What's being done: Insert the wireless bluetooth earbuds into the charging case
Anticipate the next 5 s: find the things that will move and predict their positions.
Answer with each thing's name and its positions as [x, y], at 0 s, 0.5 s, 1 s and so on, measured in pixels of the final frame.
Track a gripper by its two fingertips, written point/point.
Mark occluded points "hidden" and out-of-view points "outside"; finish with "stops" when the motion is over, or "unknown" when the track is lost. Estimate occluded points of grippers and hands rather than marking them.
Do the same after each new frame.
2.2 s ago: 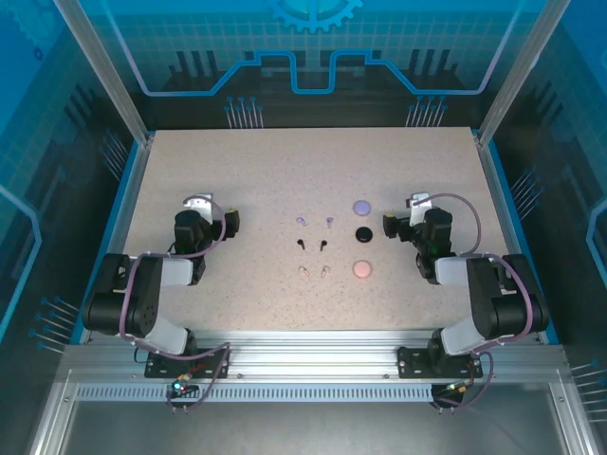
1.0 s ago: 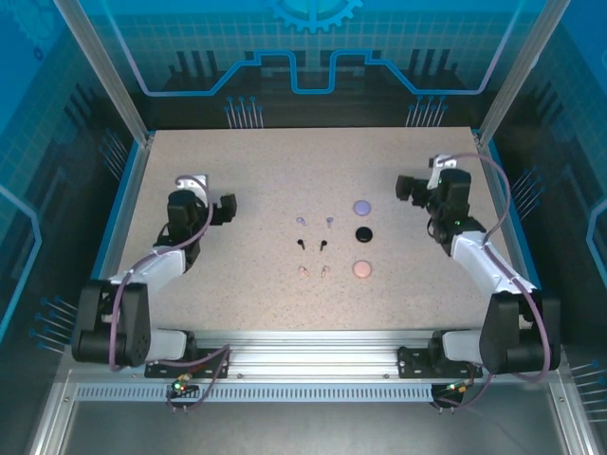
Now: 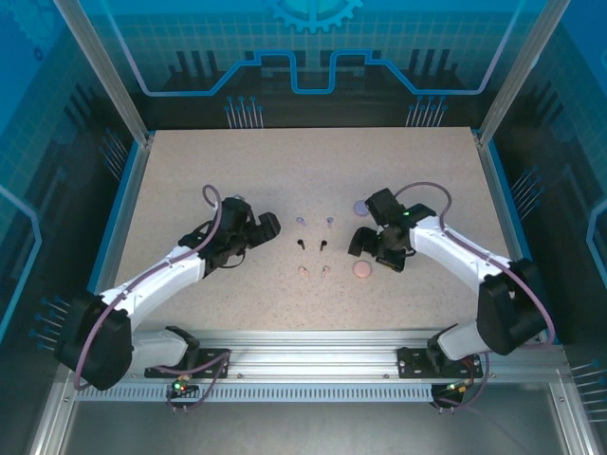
pink round charging case: [362, 269] [362, 269] [362, 269] [362, 269] [361, 269] [347, 251] [308, 222] [284, 212] stops
robot's left gripper: [245, 237]/[273, 224] [251, 233]/[279, 219] [255, 230]/[283, 219] [257, 227]/[286, 216] [257, 231]/[285, 217] [260, 237]/[284, 224] [269, 226]/[286, 218] [271, 221]/[282, 216] [271, 220]/[279, 216] [273, 216]/[280, 213] [275, 216]/[279, 213]
robot's right gripper: [356, 253]/[384, 264] [350, 260]/[375, 269] [351, 263]/[375, 271] [351, 266]/[371, 273] [354, 267]/[369, 272] [346, 255]/[360, 262] [297, 210]/[308, 218] [273, 204]/[284, 213] [273, 205]/[284, 214] stops

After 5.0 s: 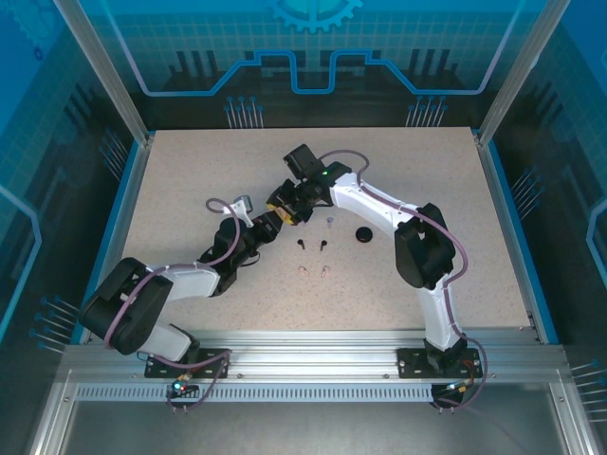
pink round charging case: [280, 211] [280, 210] [281, 209] [286, 210] [292, 212] [298, 213] [299, 214] [300, 214] [301, 214] [301, 213] [306, 212]
robot's left gripper: [275, 216]/[279, 213] [275, 215]/[279, 213] [278, 214]/[281, 212] [289, 211]/[292, 211] [294, 215]/[297, 215] [294, 216]/[297, 215] [295, 216]/[298, 215] [298, 216]/[300, 216] [298, 216]/[300, 216] [298, 216]/[300, 216] [293, 209]/[308, 209]
robot's right gripper: [271, 209]/[282, 218] [271, 207]/[283, 218] [303, 187]/[321, 206] [317, 210]/[333, 210] [303, 216]/[316, 212] [312, 212]/[323, 211] [315, 213]/[323, 212] [310, 216]/[317, 216] [305, 215]/[310, 215] [305, 217]/[306, 217] [310, 210]/[310, 210]

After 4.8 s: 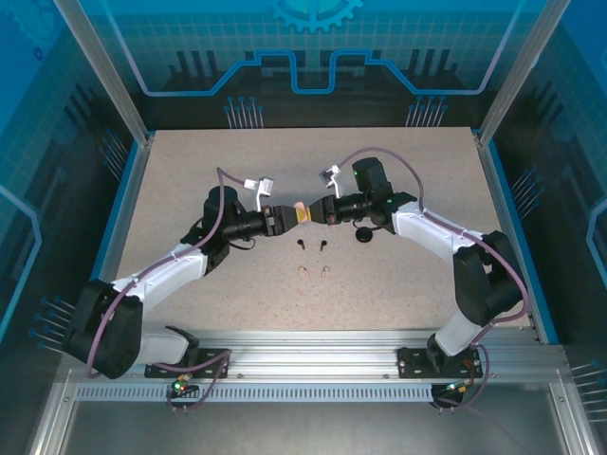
pink round charging case: [301, 212] [314, 211] [323, 210] [319, 210] [318, 209] [315, 211] [309, 215] [303, 218] [278, 203] [249, 182] [242, 175]
robot's left gripper: [295, 215]/[304, 214] [287, 188]/[304, 190] [301, 201]/[310, 202] [313, 212]/[318, 213] [316, 213]/[319, 213] [316, 213]/[319, 213] [317, 216]/[318, 216] [306, 225]/[308, 226] [269, 207]/[273, 210] [245, 184]/[251, 186] [244, 178]/[249, 180]
robot's right gripper: [305, 215]/[305, 215] [328, 206]/[328, 206] [331, 207]/[332, 207] [326, 206]/[326, 206] [324, 206]/[324, 206] [324, 207]/[324, 207] [325, 207]/[326, 207] [330, 194]/[343, 187] [320, 238]/[335, 234] [301, 268]/[313, 262] [296, 270]/[307, 263]

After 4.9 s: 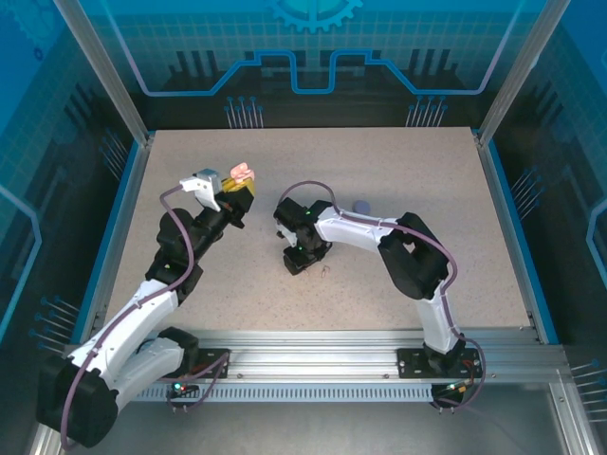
pink round charging case: [242, 175] [241, 175] [241, 175] [241, 175] [241, 176] [250, 181] [276, 194] [301, 193] [304, 184] stops
pink earbud: [303, 271] [303, 271] [303, 271] [304, 271] [304, 271] hidden hidden hidden [307, 179] stops
robot's left gripper: [244, 178]/[249, 180] [243, 178]/[249, 180] [243, 178]/[248, 180] [243, 178]/[248, 180] [243, 178]/[248, 180] [251, 183]/[256, 185] [278, 198]/[283, 202] [302, 194]/[308, 199] [306, 186]/[312, 191] stops
robot's right gripper: [295, 270]/[307, 263] [298, 276]/[308, 268] [299, 274]/[308, 267] [298, 273]/[307, 267] [302, 271]/[307, 268] [298, 246]/[302, 244] [328, 183]/[334, 181] [315, 172]/[321, 169] [309, 180]/[314, 177] stops

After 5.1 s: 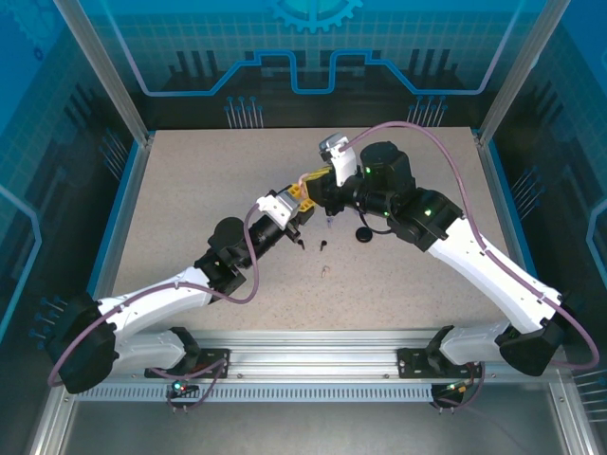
pink round charging case: [307, 186] [308, 188] [308, 188] [307, 186] [301, 182] [292, 181] [284, 182] [277, 181] [274, 180] [275, 181] [279, 183]
pink earbud: [305, 183] hidden hidden hidden [300, 184] [291, 183] [283, 184] [276, 183] [274, 182] [275, 183] [279, 184]
robot's left gripper: [309, 188]/[314, 194] [309, 190]/[315, 195] [309, 191]/[315, 196] [309, 189]/[315, 194] [300, 183]/[307, 188] [294, 185]/[301, 190] [284, 183]/[291, 188] [277, 183]/[284, 187] stops
robot's right gripper: [306, 181]/[310, 178] [309, 185]/[312, 182] [304, 192]/[310, 186] [319, 165]/[342, 154] [342, 222]/[364, 224] [328, 257]/[347, 263] [320, 262]/[334, 266] [320, 268]/[331, 271] [321, 268]/[331, 271] [324, 269]/[330, 271] [326, 269]/[329, 270]

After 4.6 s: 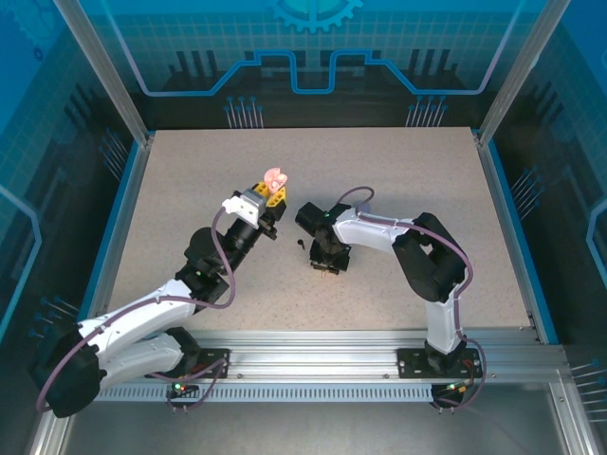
pink round charging case: [275, 181] [281, 183] [286, 185] [293, 186] [303, 186] [307, 186] [307, 186] [307, 186] [310, 188] [316, 192] [323, 196]
pink earbud: [275, 183] [280, 184] [285, 186] [292, 187] [302, 187] [305, 187] [305, 187] [305, 187] [304, 187] hidden hidden
pink earbud: [324, 271] hidden hidden hidden [317, 168] [315, 178] [313, 181] [311, 183] [310, 184] hidden hidden
robot's left gripper: [275, 183]/[282, 187] [278, 185]/[285, 189] [285, 190]/[291, 194] [297, 188]/[302, 194] [306, 188]/[311, 193] [309, 189]/[314, 195] [310, 189]/[315, 195] [309, 189]/[315, 195] [310, 189]/[315, 195] [311, 190]/[316, 196] [319, 191]/[323, 197]
robot's right gripper: [324, 269]/[330, 271] [327, 268]/[330, 268] [335, 232]/[338, 232] [338, 165]/[343, 165] [324, 162]/[328, 161] [317, 174]/[321, 173] [315, 179]/[318, 178] [314, 182]/[319, 180] [311, 174]/[326, 169] [319, 131]/[335, 129] [313, 175]/[320, 174]

